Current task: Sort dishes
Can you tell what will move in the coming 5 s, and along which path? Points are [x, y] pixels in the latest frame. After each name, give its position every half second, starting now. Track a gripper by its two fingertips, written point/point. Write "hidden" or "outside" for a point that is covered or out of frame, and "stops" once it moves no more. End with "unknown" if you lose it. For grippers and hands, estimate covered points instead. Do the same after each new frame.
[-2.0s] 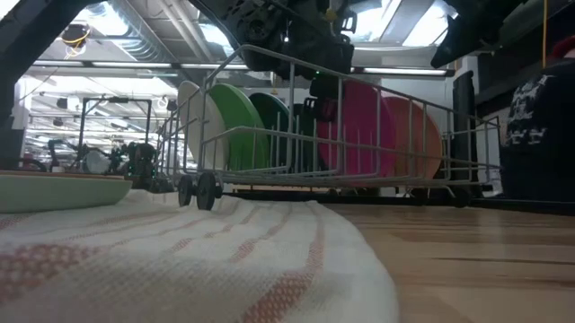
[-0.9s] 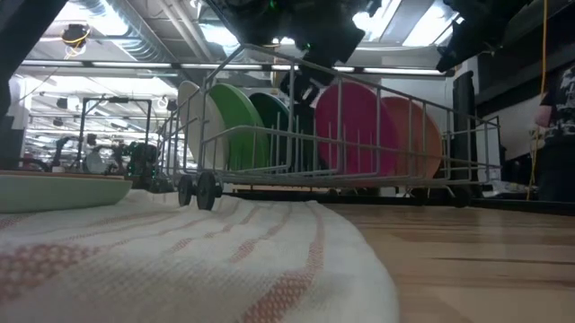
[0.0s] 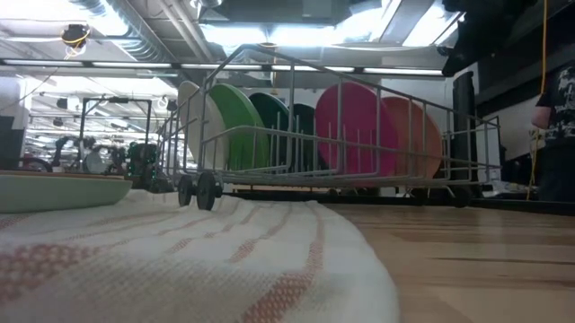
brown divided plate: [40, 182] [40, 182] [40, 182] [40, 182] [40, 182] [43, 182] [47, 183] [47, 183] [50, 180] [53, 173] [56, 174]
pale green plate: [43, 192] [43, 192] [43, 192] [43, 192] [43, 192] [45, 192] [49, 193] [49, 193] [51, 192] [53, 188] [56, 186]
left gripper: outside outside outside [53, 119]/[72, 114] [64, 159]/[84, 154] [61, 187]/[81, 184] [31, 188]/[52, 186] [14, 182]/[38, 180] [45, 193]/[49, 180] [67, 208]/[55, 185] [67, 209]/[58, 187]
right gripper: [443, 73]/[448, 75] [443, 54]/[449, 57] [453, 38]/[462, 41] [485, 80]/[495, 83] [488, 82]/[497, 86] [489, 83]/[496, 87] [483, 80]/[491, 85] [477, 79]/[484, 83] [472, 79]/[479, 83] stops

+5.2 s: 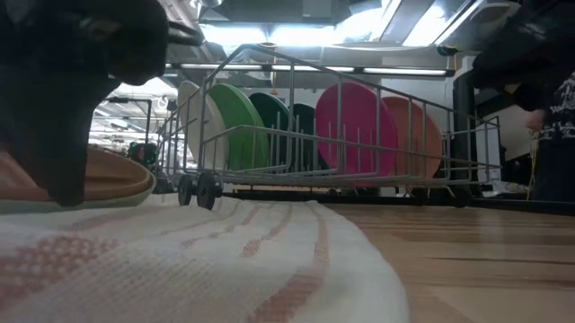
brown divided plate: [57, 177] [62, 161] [61, 89] [78, 20] hidden [261, 0] [305, 4] [310, 18] [298, 47] [288, 77] [286, 110]
left gripper: [68, 206]/[59, 187] [73, 159]/[64, 157] [69, 33]/[63, 45] outside outside outside outside outside [304, 0]/[280, 16] [305, 16]/[275, 35] [305, 49]/[274, 62]
right gripper: [469, 79]/[476, 83] [467, 79]/[475, 83] [466, 79]/[473, 83] [464, 79]/[471, 83] [462, 79]/[469, 83] [452, 73]/[458, 78] [442, 54]/[448, 58] [450, 44]/[456, 49] stops

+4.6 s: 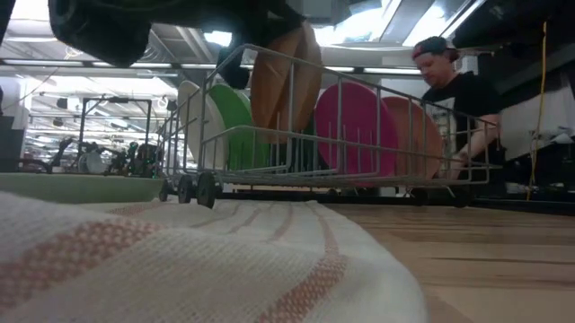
brown divided plate: [287, 83] [286, 117] [283, 108] [271, 107] [263, 109] [253, 108] [239, 105] stops
pale green plate: [63, 190] [63, 190] [63, 190] [63, 190] [63, 190] [60, 190] [50, 191] stops
left gripper: [305, 20]/[273, 39] [305, 57]/[274, 68] [302, 41]/[279, 62] [291, 43]/[275, 68] [286, 49]/[271, 75] [278, 47]/[261, 76] [260, 43]/[239, 73] [261, 42]/[239, 73] [262, 41]/[239, 73] [263, 41]/[239, 72] [265, 36]/[240, 68]
right gripper: [450, 41]/[456, 46] [453, 42]/[458, 47] [457, 43]/[462, 47] [458, 43]/[464, 48] [459, 43]/[464, 48] [464, 43]/[469, 48] [461, 47]/[467, 52] [444, 64]/[450, 70] [427, 82]/[433, 87] [420, 88]/[426, 96] [414, 92]/[420, 101]

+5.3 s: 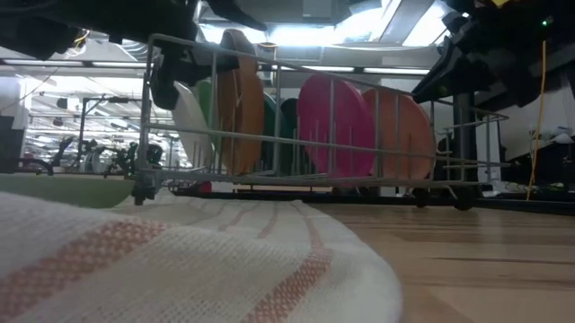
brown divided plate: [240, 103] [237, 101] [234, 100] [229, 99] [220, 98] [220, 98] [225, 97] [224, 97] [227, 97] [229, 85] [231, 78]
pale green plate: [49, 191] [46, 191] [43, 191] [40, 191] [35, 192] stops
wire dish rack: [307, 132] [305, 132] [302, 131] [299, 131] [295, 130] stops
left gripper: [266, 29]/[239, 64] [263, 29]/[234, 60] [260, 30]/[229, 56] [256, 30]/[222, 54] [250, 29]/[211, 54] [247, 30]/[211, 49] [246, 31]/[219, 41] [245, 32]/[217, 35] [246, 32]/[221, 33] [249, 22]/[225, 21] [250, 18]/[226, 16]

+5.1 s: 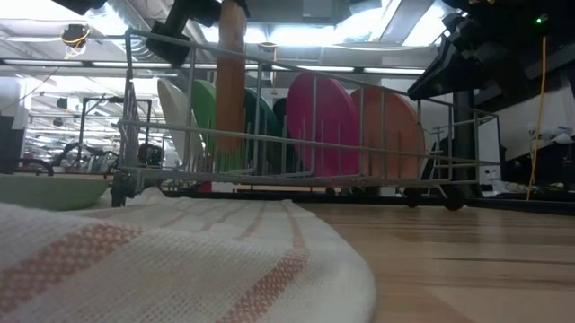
brown divided plate: [231, 76] [232, 74] [232, 58] [236, 61] [243, 75] [241, 80] [239, 83] [239, 90] [237, 92] [234, 104] [234, 104]
left gripper: [250, 17]/[226, 15] [250, 17]/[226, 15] [251, 0]/[226, 0] [261, 0]/[235, 5] [267, 17]/[243, 21] [271, 17]/[246, 22] [276, 17]/[246, 23] [271, 22]/[247, 38] [270, 34]/[243, 38] [268, 54]/[241, 63] outside

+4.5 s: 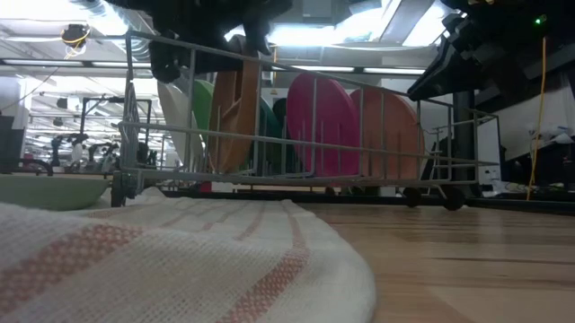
pale green plate: [33, 192] [33, 192] [33, 192] [33, 192] [33, 192] [33, 192] [33, 192] [35, 181] [38, 184] [33, 186] [22, 176]
right gripper: [406, 92]/[411, 100] [404, 85]/[410, 92] [402, 78]/[408, 84] [401, 70]/[407, 76] [405, 58]/[411, 65] stops

